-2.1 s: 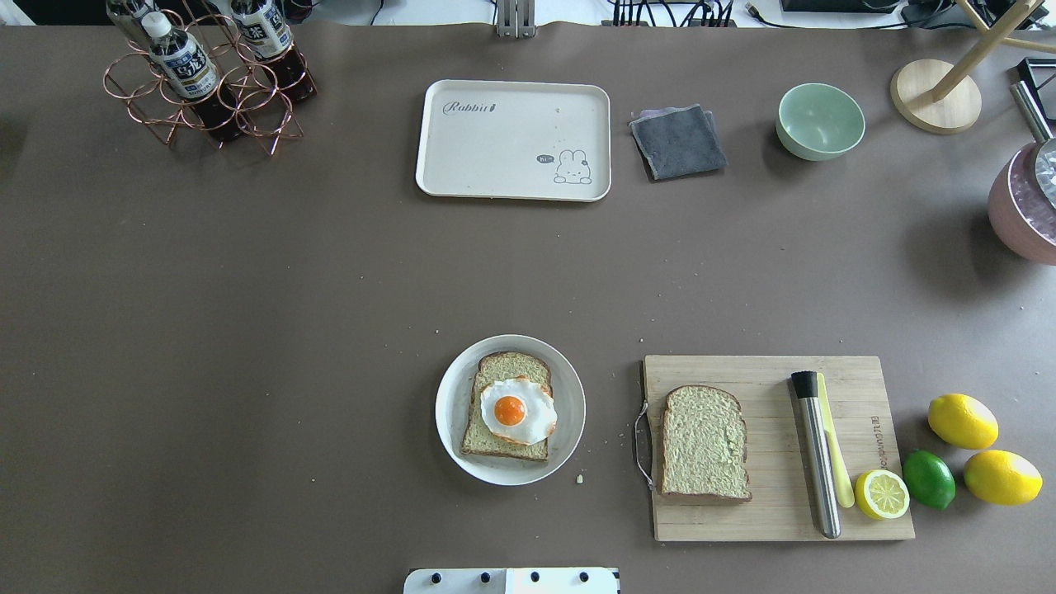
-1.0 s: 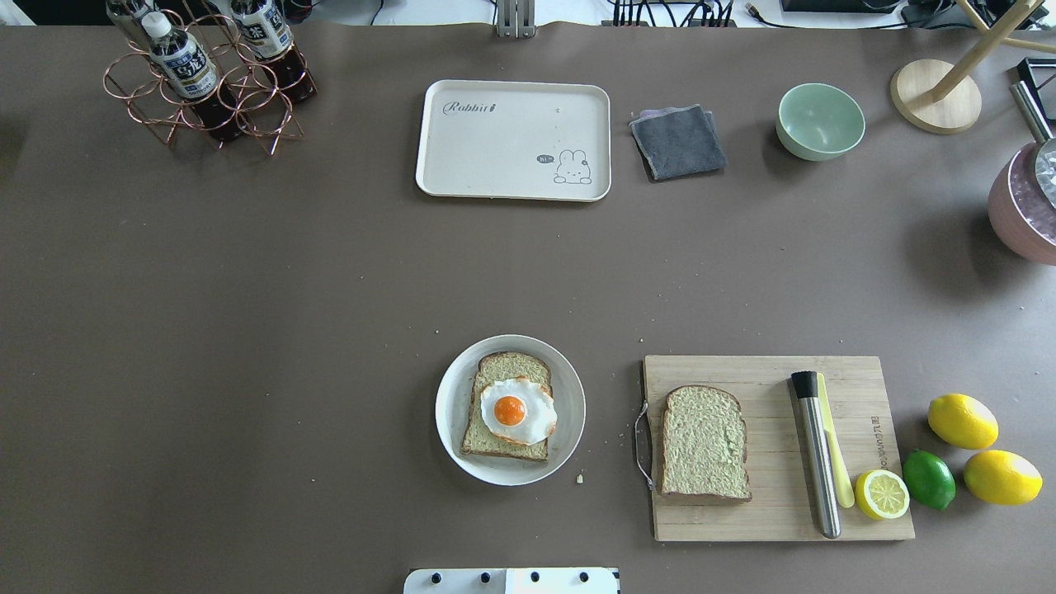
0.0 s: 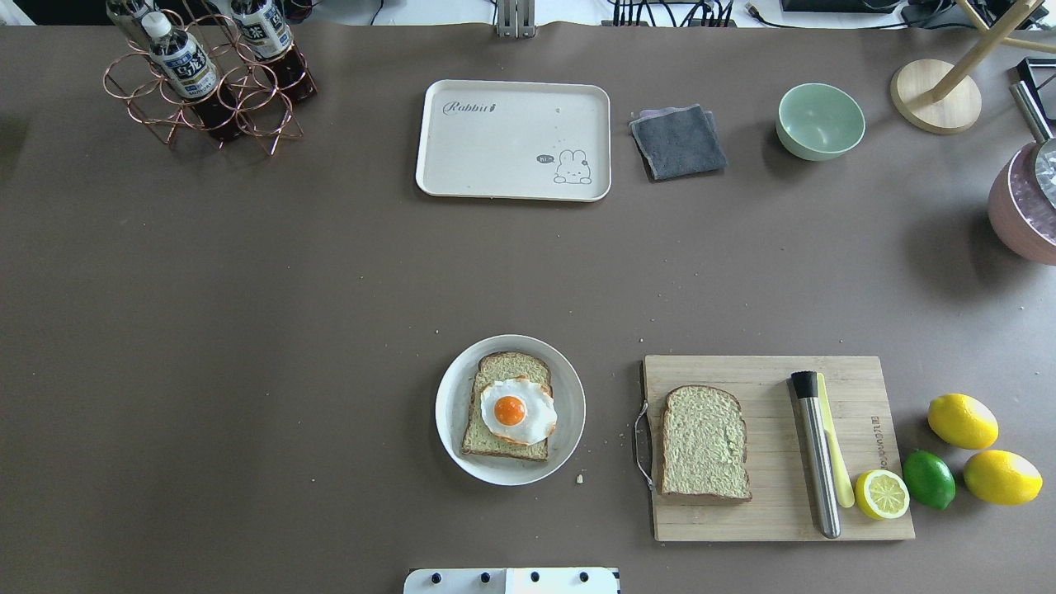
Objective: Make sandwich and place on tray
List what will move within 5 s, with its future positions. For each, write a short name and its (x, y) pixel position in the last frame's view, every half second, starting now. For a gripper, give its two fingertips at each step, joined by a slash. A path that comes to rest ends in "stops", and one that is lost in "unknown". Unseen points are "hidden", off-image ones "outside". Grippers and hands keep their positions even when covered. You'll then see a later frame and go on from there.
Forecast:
robot's right gripper: outside outside outside outside outside (1021, 266)/outside (908, 287)/(962, 293) (794, 350)/(847, 359) (734, 404)/(786, 412) (714, 431)/(764, 437) (711, 440)/(756, 445)

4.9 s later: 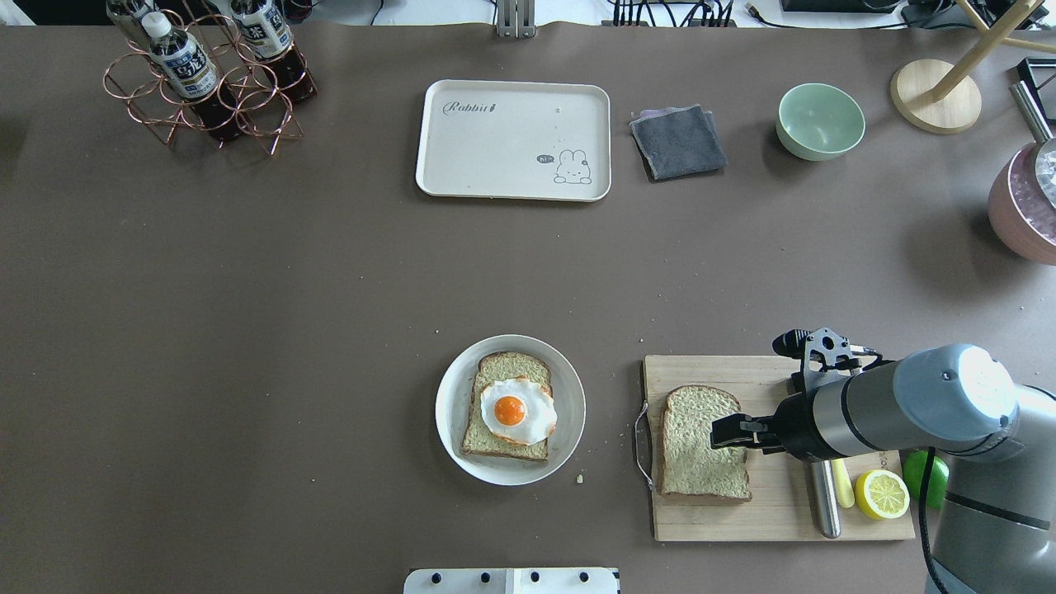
plain bread slice: (705, 442) (704, 442) (672, 436) (610, 422) (541, 406) (503, 402) stops
robot's left gripper: outside outside outside outside outside outside outside outside outside outside/(17, 292) (131, 320)/(193, 321)
robot's right gripper: (711, 440)/(757, 444) (721, 444)/(737, 446) (710, 442)/(717, 443) (643, 425)/(647, 425) (566, 406)/(569, 407) (532, 402)/(535, 403) (537, 406)/(541, 406) (525, 404)/(550, 408) (525, 382)/(581, 393) (602, 331)/(656, 348) (714, 300)/(765, 311)

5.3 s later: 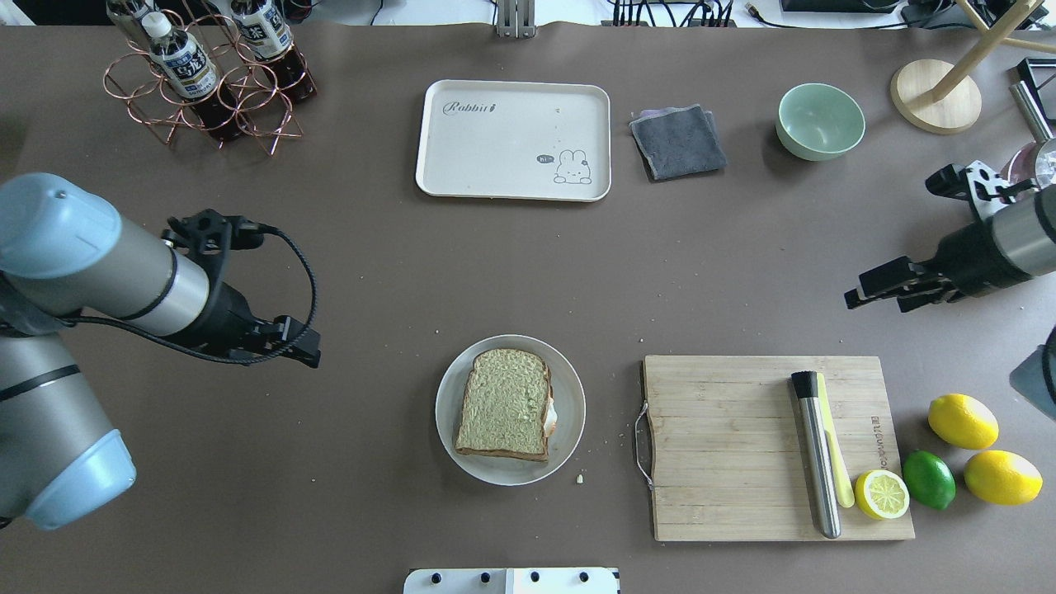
plain bread slice: (505, 404) (505, 404) (505, 404) (505, 404) (505, 404) (504, 375) (503, 323) (502, 270) (505, 182) (510, 136) (512, 125)
round white plate: (510, 409) (510, 409) (510, 409) (510, 409) (510, 409) (509, 380) (508, 328) (507, 275) (510, 191) (514, 147) (516, 136)
bread slice: (508, 408) (508, 408) (508, 408) (508, 408) (508, 408) (508, 379) (506, 328) (505, 277) (511, 193) (517, 148) (519, 138)
fried egg: (518, 411) (518, 411) (518, 411) (518, 411) (518, 411) (518, 382) (517, 330) (517, 279) (519, 192) (524, 145) (526, 135)
robot's left gripper: (247, 356)/(309, 358) (359, 390)/(415, 392) (396, 405)/(440, 407) (427, 414)/(448, 415) (435, 419)/(454, 420) (443, 419)/(446, 419) (443, 394)/(445, 393) (436, 295)/(437, 295) (439, 198)/(441, 197) (454, 168)/(456, 167) (461, 159)/(462, 158)
robot's right gripper: (837, 303)/(885, 307) (993, 332)/(1040, 327) outside outside outside outside outside outside outside outside outside

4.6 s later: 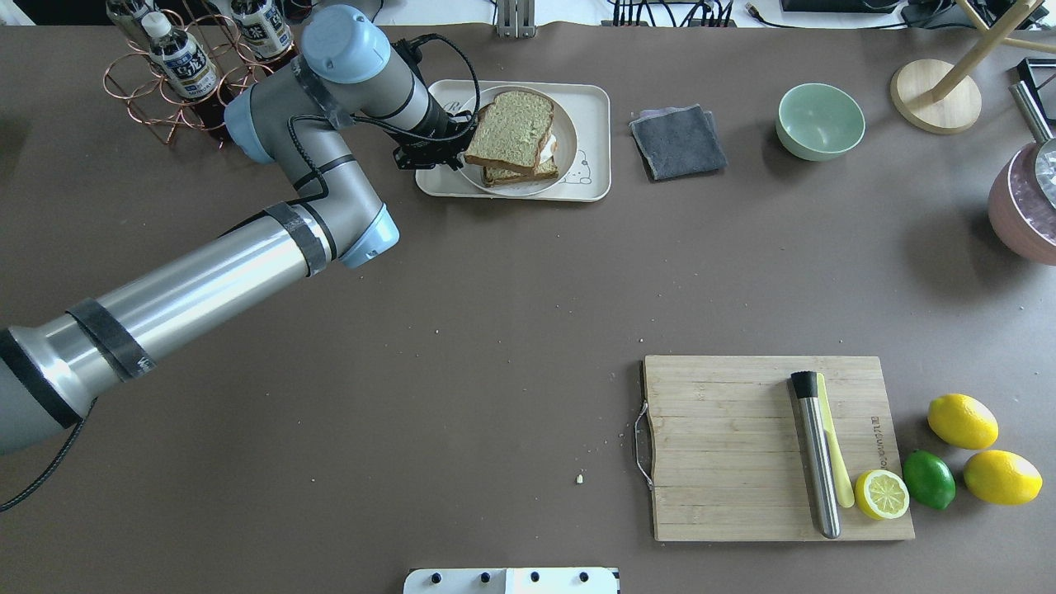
robot's left gripper: (456, 165)/(458, 165) (460, 158)/(462, 157) (458, 157)/(463, 154) (412, 146)/(451, 126) (274, 158)/(329, 137) (61, 176)/(127, 179) outside outside outside outside outside

